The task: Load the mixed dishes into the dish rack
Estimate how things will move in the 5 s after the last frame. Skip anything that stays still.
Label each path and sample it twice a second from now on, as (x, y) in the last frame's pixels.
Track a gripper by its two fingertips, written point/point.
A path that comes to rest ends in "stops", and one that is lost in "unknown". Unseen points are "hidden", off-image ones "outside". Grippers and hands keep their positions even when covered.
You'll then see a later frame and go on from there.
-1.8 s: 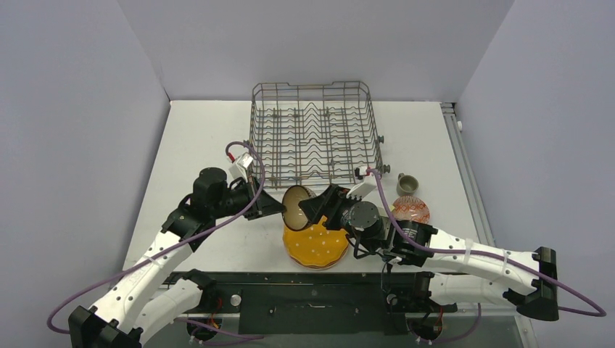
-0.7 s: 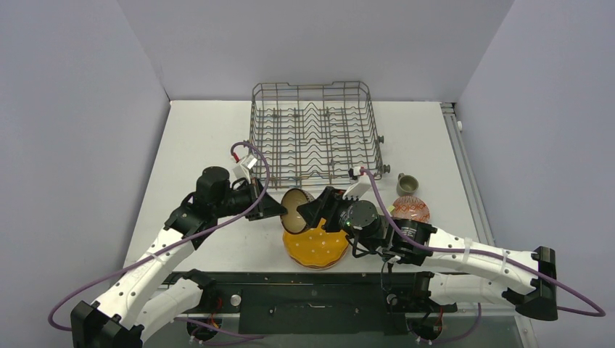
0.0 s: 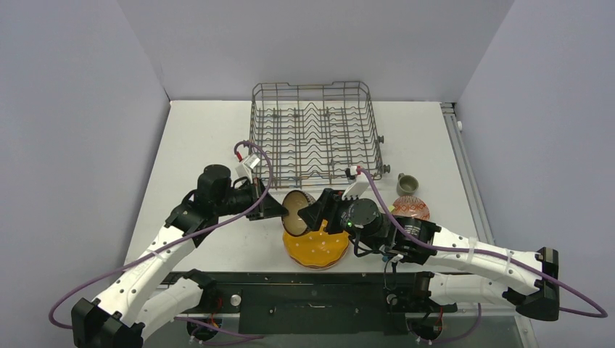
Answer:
dark brown bowl with tan interior: (300, 212) (300, 214) (301, 215) (302, 215) (303, 215) (304, 213) (316, 193) (336, 160) hidden hidden (357, 118)
robot's left gripper: (287, 211)/(288, 210) (287, 212)/(288, 211) (288, 212)/(289, 212) (289, 211)/(290, 211) (288, 210)/(292, 210) (285, 211)/(291, 210) (274, 206)/(283, 206) (265, 209)/(275, 210) (263, 211)/(274, 213) (264, 216)/(275, 219) (265, 216)/(276, 219)
robot's right gripper: (300, 212)/(317, 211) (301, 216)/(318, 214) (301, 217)/(318, 214) (303, 216)/(319, 213) (306, 218)/(323, 214) (306, 212)/(323, 210) (316, 193)/(335, 191) (333, 155)/(354, 155) (337, 131)/(356, 128) (343, 124)/(359, 119) (347, 125)/(360, 116)

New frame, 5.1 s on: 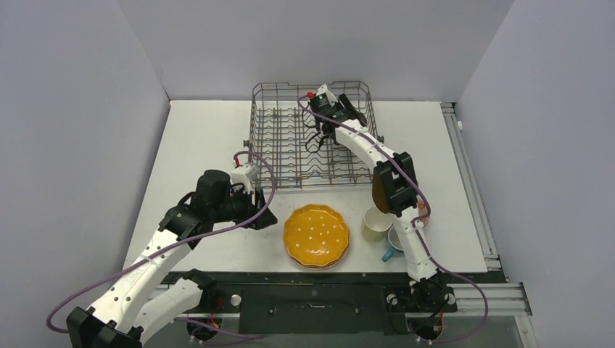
dark brown bowl with tan interior: (357, 118) (355, 120) (355, 121) (354, 122) (353, 124) (352, 126) (351, 127) (350, 128) (350, 128) hidden (349, 129)
robot's right gripper: (347, 125)/(360, 116) (347, 126)/(356, 115) (349, 126)/(357, 115) (348, 126)/(357, 116) (347, 131)/(357, 118) (345, 136)/(358, 120) (341, 137)/(355, 121) (336, 141)/(352, 125) (336, 139)/(355, 125) (345, 143)/(367, 133) (367, 160)/(393, 156)

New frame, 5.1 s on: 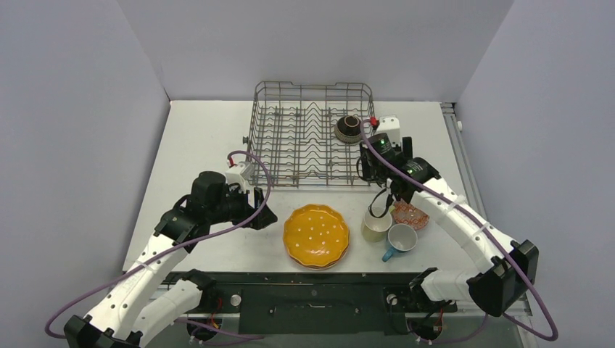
red patterned bowl: (410, 212) (410, 212) (410, 212) (410, 212) (410, 212) (410, 212) (409, 213) (409, 213) (416, 212) (422, 197) (402, 187)
robot's right gripper: (375, 166)/(401, 163) (402, 183)/(428, 189) (416, 205)/(439, 217) (403, 212)/(424, 224) (409, 215)/(426, 229) (412, 220)/(423, 233) (415, 226)/(419, 231) (420, 229)/(422, 231) (427, 230)/(429, 232) (435, 217)/(437, 219) (418, 189)/(420, 190)

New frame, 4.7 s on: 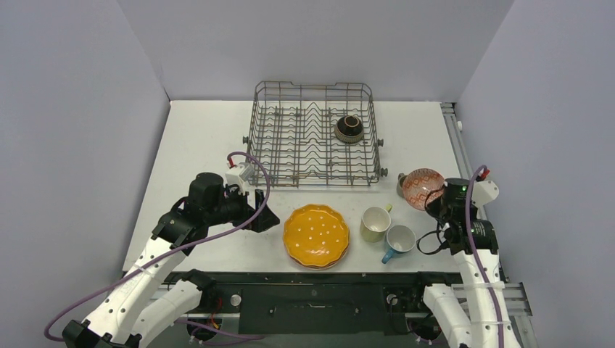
red patterned bowl: (424, 189) (383, 184) (345, 186) (309, 195) (296, 201) (289, 206) (286, 208) (284, 210) (283, 213) (283, 216) (285, 219)
robot's left gripper: (259, 213)/(279, 219) (260, 211)/(279, 217) (258, 204)/(278, 210) (259, 206)/(278, 210) (262, 207)/(279, 210) (267, 210)/(279, 211) (270, 209)/(276, 210) (271, 209)/(275, 210) (271, 210)/(272, 211) (270, 212)/(272, 212) (274, 217)/(275, 218)
robot's right gripper: (435, 203)/(437, 205) (399, 185)/(401, 186) (361, 191)/(364, 192) (327, 195)/(330, 194) (311, 202)/(314, 202) (308, 201)/(311, 200) (309, 204)/(312, 203) (305, 206)/(308, 205) (300, 206)/(308, 204) (298, 209)/(316, 205) (306, 210)/(323, 207)

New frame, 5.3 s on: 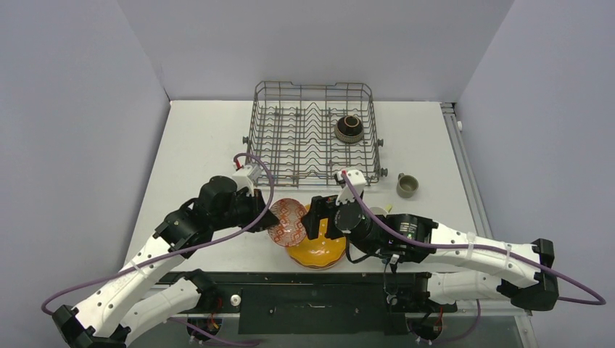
red patterned bowl: (287, 222) (291, 225) (293, 226) (294, 226) (295, 225) (296, 225) (296, 225) (298, 224) (302, 223) (312, 209) (329, 189)
robot's left gripper: (277, 219)/(278, 220) (281, 224)/(283, 224) (287, 222)/(288, 222) (288, 221)/(289, 222) (288, 221)/(289, 221) (289, 222)/(289, 222) (288, 222)/(289, 223) (286, 219)/(289, 220) (282, 217)/(290, 218) (273, 210)/(288, 213) (259, 207)/(281, 212)
robot's right gripper: (303, 219)/(331, 212) (302, 226)/(326, 219) (297, 226)/(317, 223) (297, 225)/(313, 225) (298, 224)/(311, 224) (299, 225)/(311, 225) (299, 224)/(311, 225) (302, 225)/(315, 226) (304, 221)/(317, 222) (313, 210)/(329, 211) (326, 188)/(346, 189)

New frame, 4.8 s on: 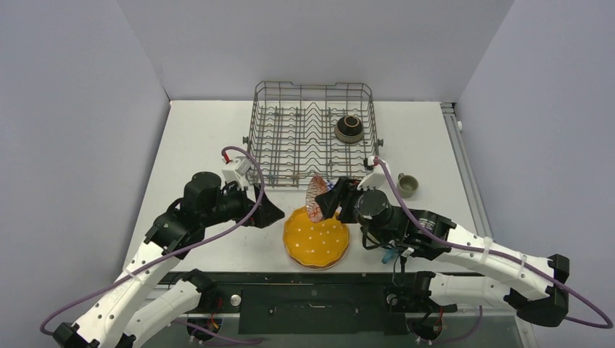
red patterned bowl: (319, 198) (335, 183) hidden hidden (353, 160) (349, 162) (343, 161) stops
robot's left gripper: (264, 208)/(283, 213) (255, 206)/(278, 212) (253, 208)/(276, 216) (253, 211)/(276, 219) (252, 210)/(275, 218) (250, 208)/(273, 216) stops
robot's right gripper: (319, 197)/(338, 198) (335, 173)/(357, 174) (339, 156)/(361, 154) (341, 147)/(361, 143) (346, 149)/(363, 144) (357, 144)/(359, 143) (355, 146)/(357, 145) (353, 147)/(369, 148) (351, 153)/(367, 156) (349, 156)/(362, 159) (355, 167)/(359, 168)

